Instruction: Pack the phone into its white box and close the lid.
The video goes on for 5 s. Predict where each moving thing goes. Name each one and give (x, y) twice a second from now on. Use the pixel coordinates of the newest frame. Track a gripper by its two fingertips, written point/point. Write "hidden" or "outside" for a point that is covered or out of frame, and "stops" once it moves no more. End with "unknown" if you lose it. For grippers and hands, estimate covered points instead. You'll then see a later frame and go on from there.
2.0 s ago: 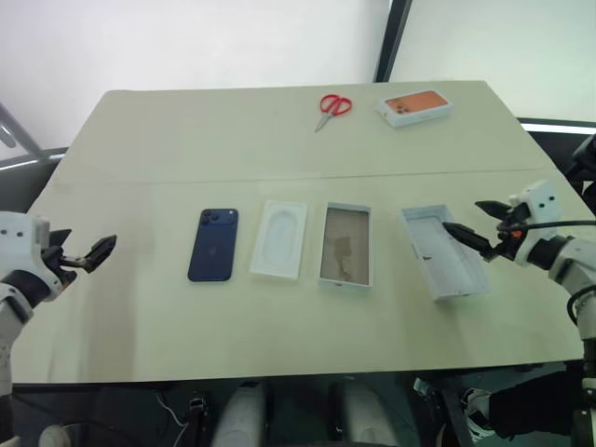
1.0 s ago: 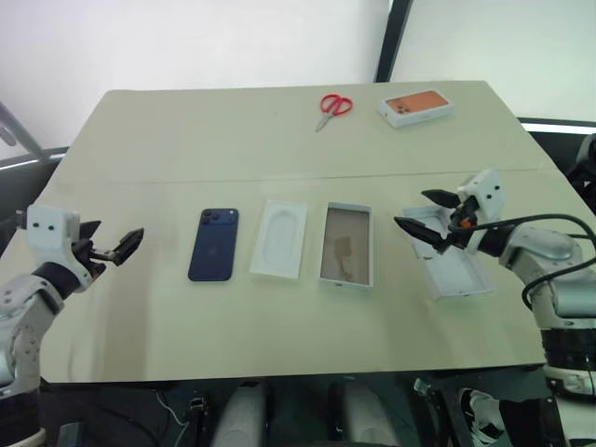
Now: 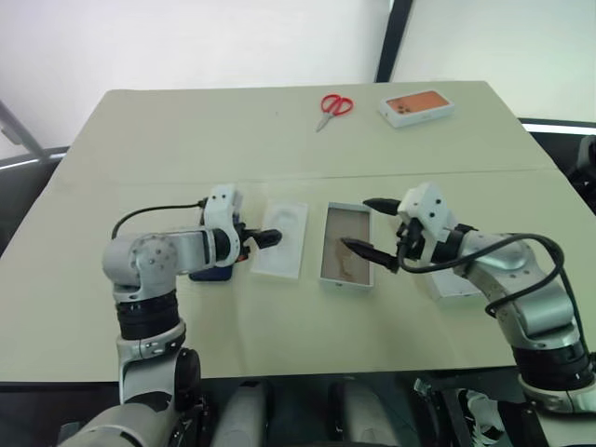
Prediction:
white insert tray: (279, 238) (277, 234) (267, 217) (265, 210) (272, 211) (283, 217) (295, 223) (299, 239) (302, 244) stops
white box base with brown interior: (346, 246) (346, 246) (345, 247) (340, 251) (325, 252) (313, 249) (301, 246) stops
left gripper: (281, 236)/(261, 237) (267, 236)/(261, 238) (248, 218)/(244, 220) (246, 212)/(242, 214) (253, 212)/(250, 215) (265, 219)/(261, 222) (276, 225)/(272, 229) (279, 240)/(277, 245) (291, 235)/(264, 248) (233, 223)/(199, 213) (222, 306)/(194, 277)
right gripper: (341, 239)/(363, 202) (338, 243)/(359, 206) (337, 254)/(355, 220) (333, 287)/(339, 277) (329, 291)/(332, 281) (333, 282)/(337, 263) (337, 273)/(341, 245) (336, 270)/(342, 242) (335, 268)/(341, 240) (302, 231)/(303, 228) (287, 230)/(288, 227)

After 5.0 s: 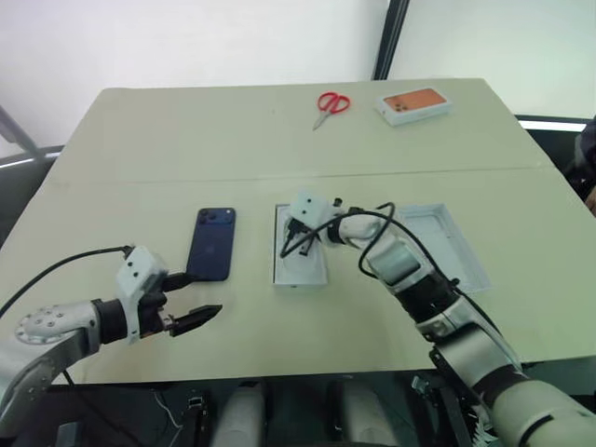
dark blue phone: (213, 245) (213, 245) (213, 245) (213, 245) (205, 246) (206, 245) (207, 242) (204, 240) (215, 237) (248, 237) (281, 237)
left gripper: (222, 306)/(194, 277) (224, 295)/(199, 266) (224, 279)/(198, 253) (183, 236)/(152, 239) (204, 246)/(180, 248) (212, 245)/(186, 249) (216, 245)/(193, 250) (213, 247)/(195, 250) (216, 246)/(209, 250) (249, 245)/(242, 250) (281, 245)/(275, 250)
right gripper: (287, 230)/(288, 227) (287, 242)/(287, 239) (290, 258)/(291, 255) (255, 238)/(256, 236) (228, 250)/(228, 247) (228, 250)/(228, 247) (227, 251)/(227, 248) (231, 252)/(231, 249) (259, 246)/(259, 243) (295, 244)/(295, 242) (330, 243)/(331, 241)

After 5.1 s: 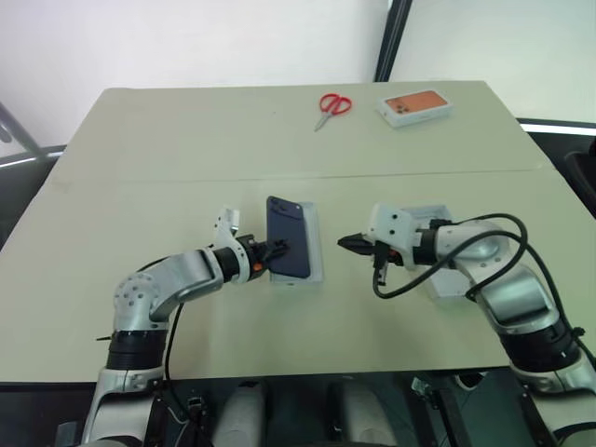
dark blue phone: (288, 237) (292, 240) (294, 240) (294, 240) (294, 240) (294, 240) (309, 243) (342, 250) (358, 254) stops
white box base with brown interior: (293, 244) (294, 244) (295, 244) (295, 244) (295, 244) (295, 244) (310, 246) (343, 252) (359, 257) stops
left gripper: (288, 245)/(281, 250) (295, 244)/(284, 252) (303, 236)/(280, 253) (290, 234)/(269, 251) (270, 239)/(259, 249) (258, 244)/(256, 246) (284, 242)/(283, 245) (316, 251)/(314, 253) (331, 256)/(329, 258) (325, 250)/(323, 253) (313, 248)/(311, 250)
right gripper: (337, 243)/(338, 241) (340, 245)/(341, 243) (344, 246)/(345, 244) (339, 242)/(340, 240) (333, 237)/(334, 234) (325, 235)/(326, 232) (335, 244)/(336, 241) (366, 247)/(367, 245) (382, 249)/(383, 246) (389, 247)/(399, 236) (400, 248)/(422, 227)

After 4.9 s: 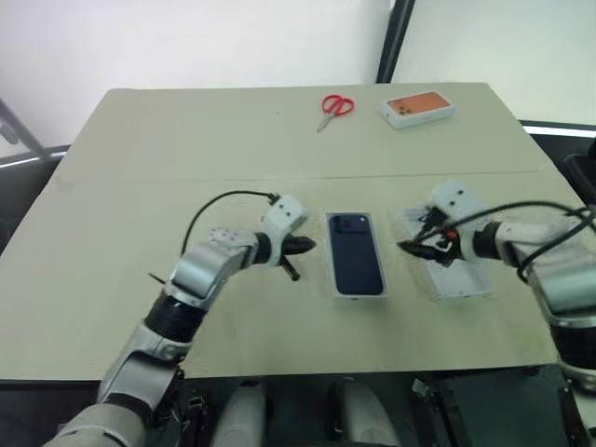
white box lid with blue phone picture: (445, 251) (453, 255) (439, 237) (323, 212) (305, 241) (318, 241) (348, 252) (350, 252) (353, 252) (358, 253) (363, 254)
left gripper: (316, 243)/(314, 246) (303, 266)/(302, 268) (293, 255)/(292, 257) (247, 232)/(246, 234) (250, 235)/(250, 237) (298, 247)/(297, 249) (336, 246)/(335, 248) (286, 234)/(284, 237) (314, 251)/(312, 254) (327, 256)/(325, 258) (331, 248)/(330, 250)
right gripper: (397, 244)/(419, 221) (413, 262)/(435, 251) (413, 245)/(419, 242) (313, 215)/(318, 217) (294, 233)/(299, 236) (344, 205)/(351, 207) (377, 220)/(409, 207) (394, 224)/(396, 222) (383, 239)/(384, 236) (382, 245)/(383, 243) (387, 249)/(388, 246)

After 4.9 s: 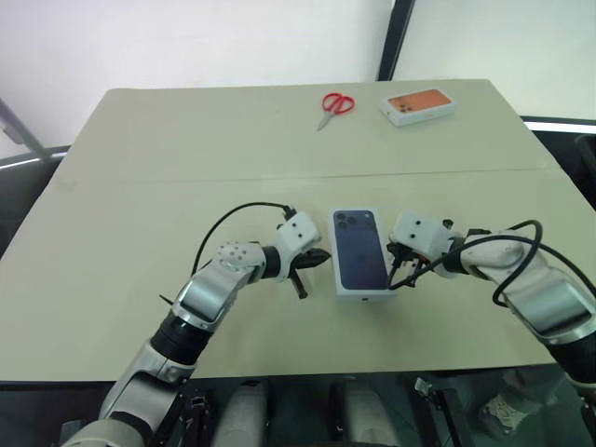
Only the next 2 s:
left gripper: (331, 255)/(329, 257) (334, 219)/(333, 221) (329, 217)/(327, 220) (247, 224)/(246, 226) (175, 227)/(174, 229)
right gripper: (386, 248)/(387, 245) (388, 255)/(389, 253) (376, 257)/(377, 255) (383, 227)/(384, 225) (393, 200)/(395, 198)

